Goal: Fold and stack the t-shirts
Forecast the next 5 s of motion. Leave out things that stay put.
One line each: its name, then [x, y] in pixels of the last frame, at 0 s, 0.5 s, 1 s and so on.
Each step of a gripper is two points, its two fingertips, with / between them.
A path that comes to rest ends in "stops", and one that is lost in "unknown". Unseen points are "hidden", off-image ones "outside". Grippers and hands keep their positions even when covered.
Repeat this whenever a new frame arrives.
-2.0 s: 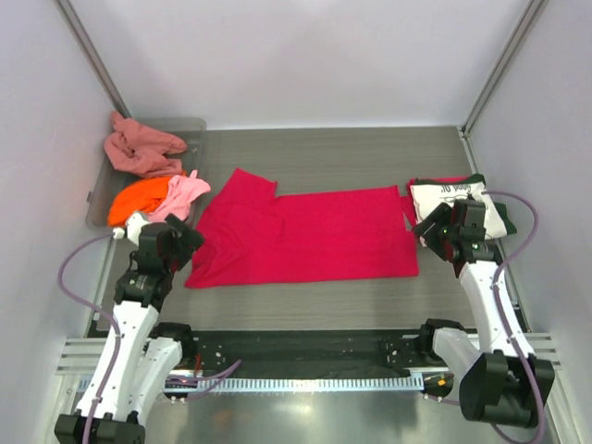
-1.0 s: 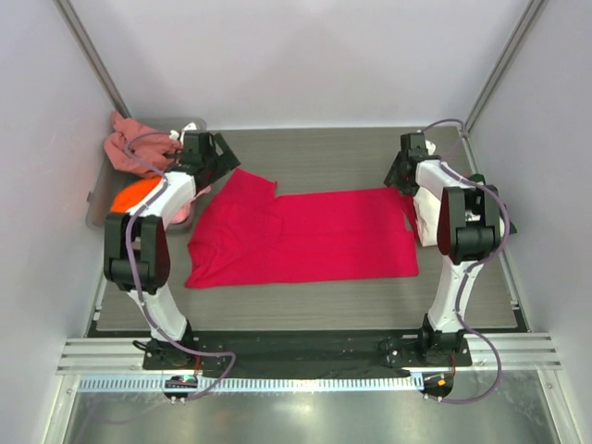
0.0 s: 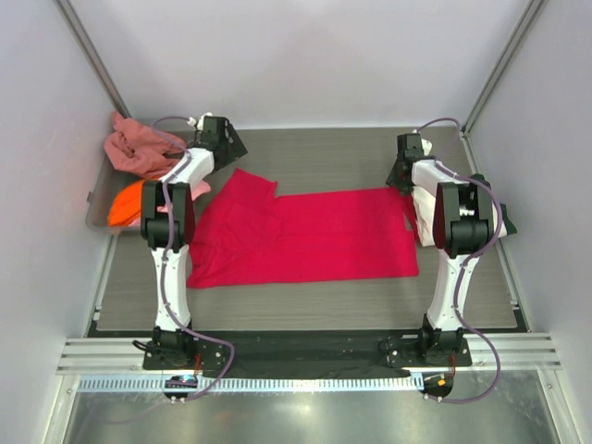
red t-shirt: [298, 236] [298, 236] [298, 236] [298, 236] [298, 236] [298, 236] [298, 237] [299, 240] [301, 246] [303, 250] [303, 252]
robot's left gripper: [223, 166]/[243, 152] [227, 166]/[243, 157] [236, 170]/[244, 166] [240, 171]/[240, 171] [237, 173]/[237, 173] [232, 172]/[232, 172] [230, 181]/[230, 181] [216, 199]/[216, 199] [213, 216]/[213, 216] [214, 251]/[214, 251] [211, 263]/[227, 254]
robot's right gripper: [392, 185]/[399, 188] [396, 187]/[396, 187] [394, 187]/[394, 187] [394, 187]/[394, 187] [391, 189]/[391, 189] [394, 186]/[394, 186] [399, 192]/[399, 192] [405, 196]/[405, 196] [410, 203]/[410, 203] [414, 224]/[414, 224] [405, 215]/[421, 224]

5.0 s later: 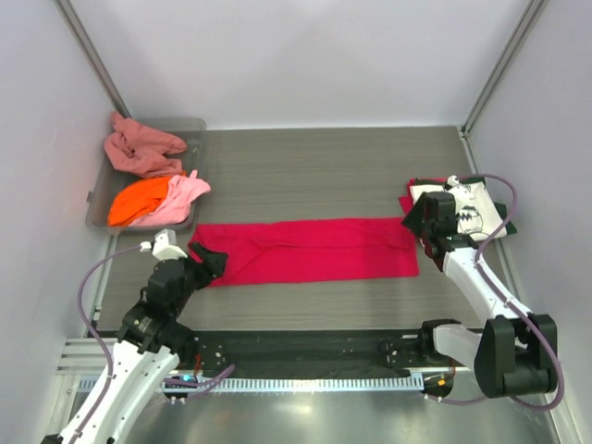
red t-shirt: [303, 252] [303, 252] [303, 252] [301, 252] [300, 253] [299, 253] [299, 253] [299, 252] [302, 249] [304, 242] [297, 237]
robot's left gripper: [210, 263]/[226, 254] [213, 244]/[231, 233] [221, 255]/[232, 245] [217, 255]/[228, 245] [216, 255]/[226, 245] [214, 256]/[226, 245] [208, 252]/[222, 239] [221, 263]/[235, 250] [229, 250]/[245, 237] [270, 205]/[287, 198] [300, 168]/[314, 161]
robot's right gripper: [407, 216]/[424, 226] [306, 224]/[315, 224] [254, 233]/[263, 232] [255, 246]/[258, 245] [279, 273]/[287, 269] [254, 251]/[261, 249] [305, 237]/[313, 236] [386, 245]/[386, 245] [386, 258]/[386, 258] [345, 288]/[345, 288] [269, 296]/[273, 296]

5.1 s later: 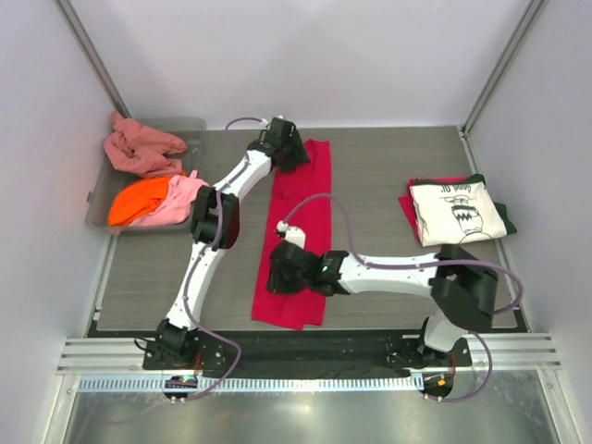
red t-shirt: [296, 236] [293, 238] [293, 238] [295, 235] [297, 229] [299, 226] [300, 226] [300, 226] [301, 227] [302, 231] [302, 223]
robot's left gripper: [296, 167]/[309, 160] [270, 172]/[294, 162] [258, 179]/[282, 169] [253, 188]/[264, 182] [270, 168]/[273, 167] [260, 177]/[277, 165] [253, 255]/[272, 247] [254, 297]/[269, 291] [268, 304]/[277, 300] [275, 315]/[275, 315] [279, 290]/[279, 290]
robot's right gripper: [268, 287]/[275, 286] [322, 216]/[341, 221] [322, 185]/[335, 190] [311, 178]/[311, 179] [324, 173]/[324, 173] [331, 174]/[341, 182] [337, 265]/[350, 269] [324, 299]/[335, 302] [332, 305]/[332, 305] [339, 307]/[339, 307] [333, 271]/[333, 271]

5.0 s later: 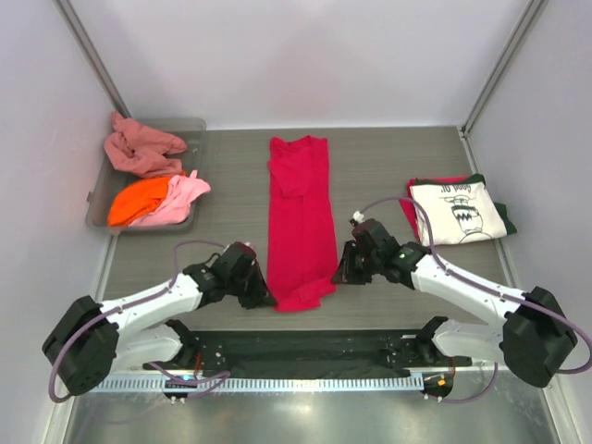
red t-shirt: [302, 225] [302, 199] [302, 193] [302, 192] [302, 192] [302, 192] [301, 201] [300, 209] stops
robot's left gripper: [277, 302]/[277, 302] [276, 213]/[276, 213] [278, 195]/[278, 195] [258, 219]/[277, 202] [265, 247]/[277, 238] [271, 242]/[276, 238] [276, 245]/[276, 245] [275, 261]/[275, 261] [272, 241]/[272, 241] [267, 194]/[267, 194] [260, 194]/[278, 176]
robot's right gripper: [334, 279]/[334, 279] [333, 209]/[333, 209] [331, 189]/[331, 189] [333, 206]/[350, 213] [337, 236]/[348, 241] [333, 239]/[337, 241] [334, 244]/[334, 244] [341, 251]/[341, 251] [341, 224]/[341, 224] [333, 189]/[333, 189] [322, 178]/[341, 186]

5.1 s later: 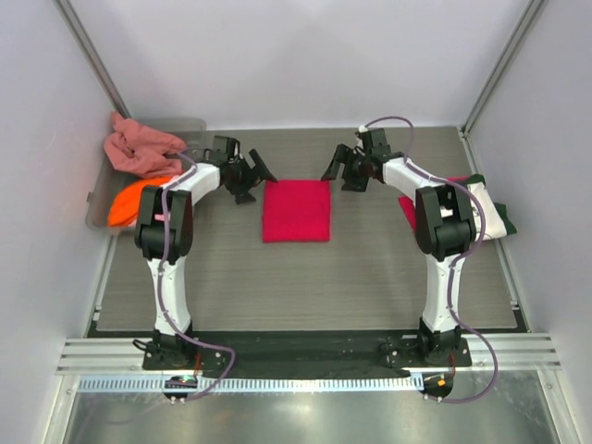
stack of folded white, green and red t-shirts: [455, 210] [455, 210] [455, 210] [455, 210] [455, 210] [455, 210] [454, 210] [408, 207] [392, 206] stops
robot's left gripper: [258, 198]/[277, 180] [261, 199]/[278, 186] [272, 197]/[281, 191] [274, 196]/[279, 192] [274, 196]/[278, 194] [275, 197]/[278, 194] [275, 197]/[277, 196] [270, 198]/[271, 197] [267, 198]/[272, 195] [260, 200]/[272, 192] [262, 198]/[270, 192]
robot's right gripper: [322, 179]/[341, 187] [322, 194]/[335, 199] [320, 196]/[325, 198] [350, 189]/[369, 195] [395, 189]/[408, 188] [399, 210]/[410, 207] [412, 211]/[412, 211] [361, 207]/[361, 207] [330, 201]/[349, 200] [323, 193]/[342, 196] [315, 192]/[329, 197]

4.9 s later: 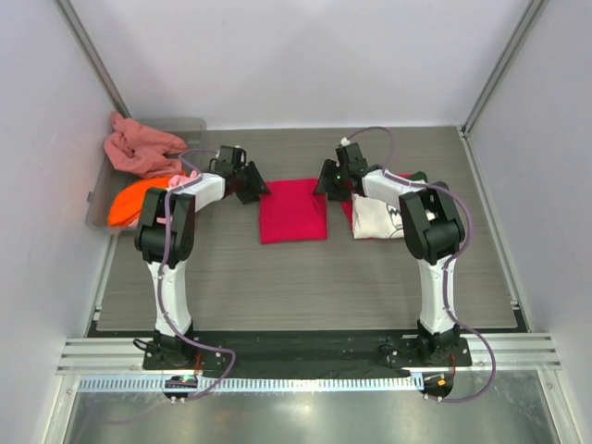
red t-shirt: [293, 211] [293, 211] [293, 211] [292, 210] [309, 211] [348, 209] [384, 203] [401, 202] [405, 208] [402, 203] [402, 203]
robot's left gripper: [262, 198]/[270, 192] [262, 197]/[270, 192] [262, 197]/[270, 192] [269, 192]/[269, 192] [272, 205]/[272, 205] [337, 203]/[337, 203] [369, 186]/[369, 186] [381, 194]/[381, 194] [377, 188]/[377, 188] [373, 170]/[386, 167] [343, 178]/[367, 173]
robot's right gripper: [315, 193]/[329, 197] [320, 185]/[338, 193] [314, 189]/[328, 196] [317, 193]/[317, 193] [320, 196]/[321, 196] [407, 182]/[407, 182] [436, 184]/[436, 184] [443, 183]/[443, 183] [432, 184]/[432, 184] [416, 170]/[432, 183] [432, 161]/[441, 167]

